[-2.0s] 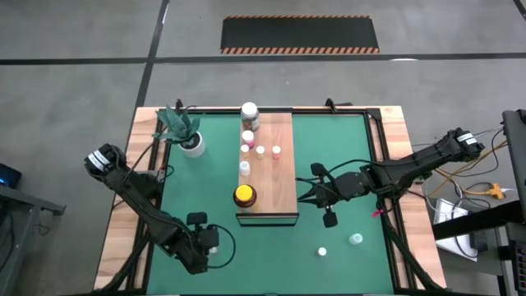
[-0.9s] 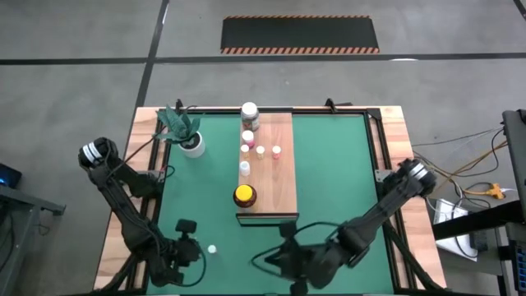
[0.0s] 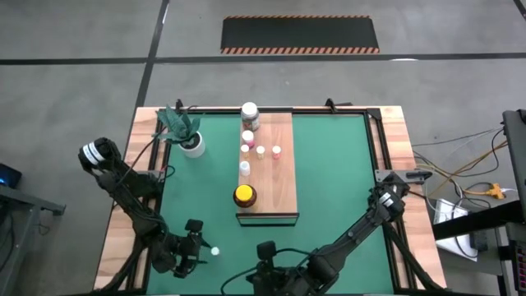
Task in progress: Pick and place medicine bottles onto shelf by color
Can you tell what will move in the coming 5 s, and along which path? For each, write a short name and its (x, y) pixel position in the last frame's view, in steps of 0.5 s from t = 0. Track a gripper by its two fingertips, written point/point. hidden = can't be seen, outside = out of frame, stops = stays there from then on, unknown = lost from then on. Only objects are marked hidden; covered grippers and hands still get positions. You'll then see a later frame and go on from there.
small pink bottle with white cap: (215, 251) (211, 251) (213, 254) (215, 258) (218, 261) (220, 263) (221, 264) (223, 265) (226, 269) (229, 274) (249, 234)
robot's left gripper: (209, 250)/(205, 263) (213, 250)/(210, 260) (214, 251)/(213, 256) (220, 262)/(218, 267) (222, 265)/(220, 269) (226, 259)/(225, 264) (229, 261)/(228, 266) (229, 262)/(228, 267) (230, 258)/(227, 269) (221, 261)/(218, 273) (215, 254)/(211, 266)
robot's right gripper: (247, 277)/(247, 277) (246, 276)/(246, 276) (244, 275)/(244, 275) (231, 270)/(231, 264) (222, 274)/(224, 260) (219, 269)/(221, 257) (220, 268)/(221, 256) (220, 266)/(221, 259) (221, 268)/(222, 262) (227, 276)/(228, 270) (243, 257)/(244, 250)

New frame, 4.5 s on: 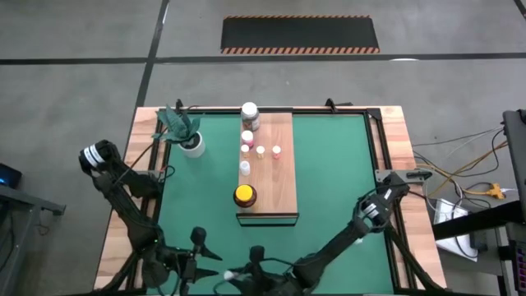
small pink bottle with white cap: (229, 274) (249, 234) (268, 194) (288, 155) (298, 144) (297, 148) (291, 151) stops
robot's left gripper: (221, 261)/(218, 273) (215, 254)/(211, 266) (213, 227)/(211, 239) (218, 192)/(219, 204) (217, 160)/(221, 173) (218, 158)/(222, 171) (218, 158)/(222, 171) (218, 157)/(222, 170) (218, 157)/(222, 170) (218, 157)/(222, 170) (225, 164)/(229, 176)
robot's right gripper: (227, 276)/(228, 270) (243, 257)/(244, 250) (266, 193)/(267, 187) (283, 157)/(284, 151) (294, 145)/(295, 141) (293, 149)/(295, 144) (287, 151)/(289, 147) (287, 151)/(289, 147) (286, 152)/(290, 145) (289, 151)/(293, 142) (299, 158)/(301, 148)

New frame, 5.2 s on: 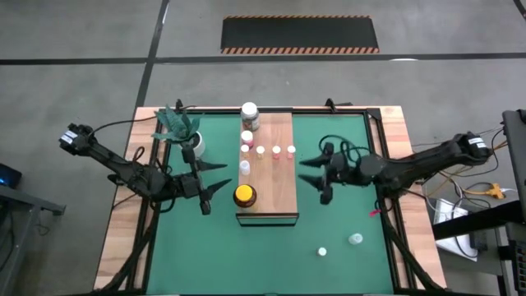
small orange bottle with white cap: (321, 252) (321, 252) (321, 252) (321, 252) (321, 252) (321, 252) (321, 252) (320, 248) (316, 234) (305, 200) (292, 171)
robot's right gripper: (298, 174)/(299, 163) (319, 227)/(318, 216) (326, 250)/(324, 238) (324, 263)/(322, 251) (324, 263)/(322, 251) (323, 261)/(322, 249) (321, 259)/(320, 251) (320, 258)/(320, 251) (317, 239)/(316, 233) (307, 198)/(307, 191) (286, 165)/(287, 159)

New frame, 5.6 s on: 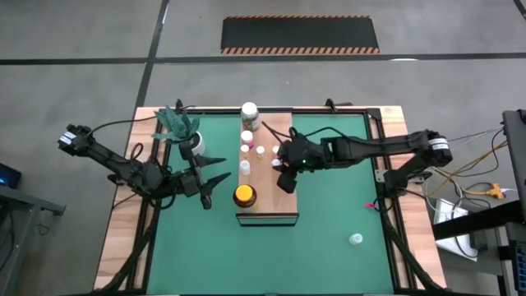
robot's right gripper: (274, 166)/(275, 161) (276, 165)/(279, 161) (275, 170)/(277, 165) (274, 170)/(277, 165) (274, 172)/(277, 166) (272, 171)/(277, 162) (287, 179)/(291, 171) (332, 220)/(341, 214) (351, 238)/(366, 231) (352, 246)/(365, 238) (355, 244)/(361, 241)

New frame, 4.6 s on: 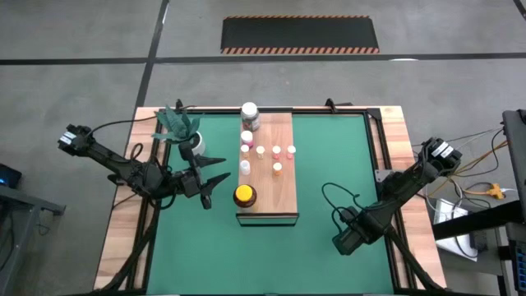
white medicine bottle: hidden hidden (330, 208) (305, 190) hidden hidden (323, 190) hidden hidden hidden hidden
robot's right gripper: (352, 245)/(365, 238) (355, 245)/(360, 242) (338, 221)/(343, 216) (309, 189)/(312, 183) (289, 190)/(291, 183) (285, 194)/(288, 182) (293, 192)/(296, 178) (323, 191)/(325, 178) (331, 197)/(331, 186) (326, 196)/(327, 185) (327, 195)/(327, 188)

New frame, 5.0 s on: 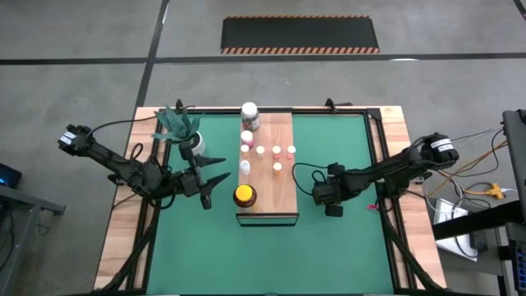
white medicine bottle: hidden (319, 178) (311, 182) (297, 189) (288, 193) (288, 192) stops
robot's right gripper: (327, 195)/(327, 188) (322, 188)/(324, 183) (305, 185)/(307, 178) (293, 192)/(293, 186) (285, 198)/(286, 190) (285, 197)/(286, 189) (284, 195)/(286, 188) (284, 193)/(286, 185) (277, 196)/(279, 188) (276, 199)/(279, 186) (279, 199)/(282, 184)

